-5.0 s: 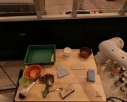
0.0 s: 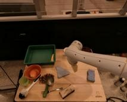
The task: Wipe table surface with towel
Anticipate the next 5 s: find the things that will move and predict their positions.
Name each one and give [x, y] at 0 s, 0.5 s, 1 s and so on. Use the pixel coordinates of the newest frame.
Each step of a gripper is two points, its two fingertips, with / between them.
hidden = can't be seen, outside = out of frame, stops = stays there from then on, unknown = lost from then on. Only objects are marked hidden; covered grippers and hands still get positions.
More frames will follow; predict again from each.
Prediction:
robot's right gripper: [75, 72]/[68, 60] [74, 72]/[66, 60] [72, 72]/[65, 61] [71, 73]/[64, 62] [70, 74]/[63, 63] [69, 75]/[62, 65] [68, 77]/[62, 67] [68, 78]/[61, 68] [68, 79]/[61, 69] [67, 80]/[60, 70] [67, 80]/[60, 70]

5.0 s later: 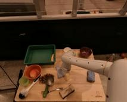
robot's right gripper: [67, 80]/[60, 70] [68, 80]/[62, 70] [69, 80]/[62, 70] [70, 80]/[63, 70] stops

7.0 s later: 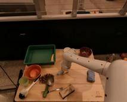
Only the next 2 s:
gray towel: [62, 72] [64, 71] [66, 69] [65, 71] [63, 74]
robot's right gripper: [63, 74]/[63, 73] [67, 72]/[66, 71] [68, 71]/[68, 70] [65, 70]/[64, 69] [64, 74]/[63, 74]

